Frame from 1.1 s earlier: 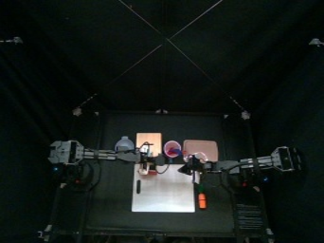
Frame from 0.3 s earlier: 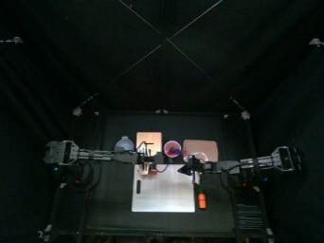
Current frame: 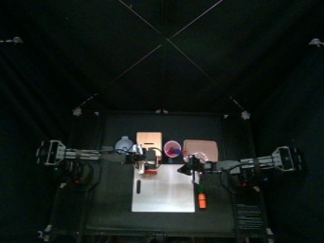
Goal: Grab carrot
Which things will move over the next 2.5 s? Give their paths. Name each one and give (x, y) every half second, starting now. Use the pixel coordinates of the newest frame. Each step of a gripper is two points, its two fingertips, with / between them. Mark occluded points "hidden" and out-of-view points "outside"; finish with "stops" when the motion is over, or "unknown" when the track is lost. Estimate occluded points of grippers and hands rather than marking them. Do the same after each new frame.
robot's left gripper: (149, 156)/(150, 168) (142, 158)/(142, 170) (140, 158)/(140, 170) (139, 157)/(139, 169) stops
robot's right gripper: (178, 172)/(178, 172) (179, 172)/(179, 172) (179, 172)/(179, 172) (179, 172)/(179, 172) (182, 178)/(182, 177) (194, 194)/(200, 190)

